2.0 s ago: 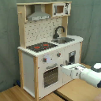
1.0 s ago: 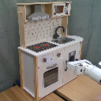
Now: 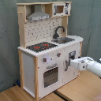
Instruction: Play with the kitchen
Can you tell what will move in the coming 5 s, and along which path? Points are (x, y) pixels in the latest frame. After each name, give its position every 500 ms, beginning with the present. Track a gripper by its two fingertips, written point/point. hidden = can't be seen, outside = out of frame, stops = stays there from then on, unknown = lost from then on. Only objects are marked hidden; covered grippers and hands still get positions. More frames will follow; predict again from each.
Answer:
gripper: (71, 59)/(78, 57) (69, 59)/(76, 57) (67, 58)/(73, 55) (65, 56)/(71, 54) (63, 55)/(69, 53) (62, 55)/(67, 53) (60, 56)/(65, 53) (57, 56)/(62, 53) (55, 56)/(60, 54) (58, 55)/(58, 55) (58, 55)/(58, 55)

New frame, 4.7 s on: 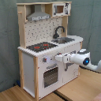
gripper: (58, 55)/(58, 55) (58, 55)/(58, 55) (58, 55)/(58, 55) (58, 55)/(58, 55) (58, 55)/(58, 55) (58, 55)/(58, 55) (58, 55)/(58, 55) (58, 55)/(58, 55) (57, 51)/(59, 58) (57, 52)/(59, 59) (58, 53)/(60, 60)

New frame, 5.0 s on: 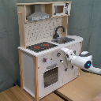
gripper: (58, 53)/(60, 60) (60, 54)/(62, 61) (62, 54)/(64, 61) (64, 54)/(66, 61) (67, 53)/(69, 61) (69, 51)/(71, 58) (69, 48)/(71, 55) (69, 45)/(72, 52) (69, 42)/(73, 49) (70, 40)/(74, 45) (71, 37)/(76, 42)

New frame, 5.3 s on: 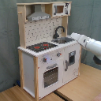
gripper: (72, 36)/(77, 40) (73, 35)/(79, 38) (76, 33)/(82, 36) (79, 32)/(85, 33) (82, 30)/(89, 31) (84, 29)/(91, 28) (84, 26)/(91, 24) (82, 22)/(89, 20) (79, 19)/(86, 17) (76, 17)/(83, 16) (73, 16)/(80, 15)

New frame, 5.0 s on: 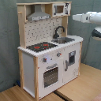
gripper: (73, 16)/(80, 15) (72, 14)/(78, 14) (71, 12)/(77, 12) (69, 12)/(74, 11) (65, 12)/(71, 12) (62, 13)/(68, 12) (59, 13)/(65, 12) (57, 13)/(63, 12) (55, 12)/(61, 12) (53, 12)/(59, 12) (55, 12)/(55, 12)

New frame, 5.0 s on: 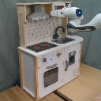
white toy microwave door: (61, 9) (61, 9) (62, 10) (63, 10) (64, 10) stops
gripper: (55, 12)/(55, 12) (56, 12)/(56, 12) (57, 12)/(57, 12) (59, 12)/(59, 12) (61, 12)/(61, 12) (61, 13)/(64, 12) (61, 11)/(66, 11) (65, 5)/(71, 5) (68, 0)/(74, 1) outside/(71, 1) outside/(68, 1)

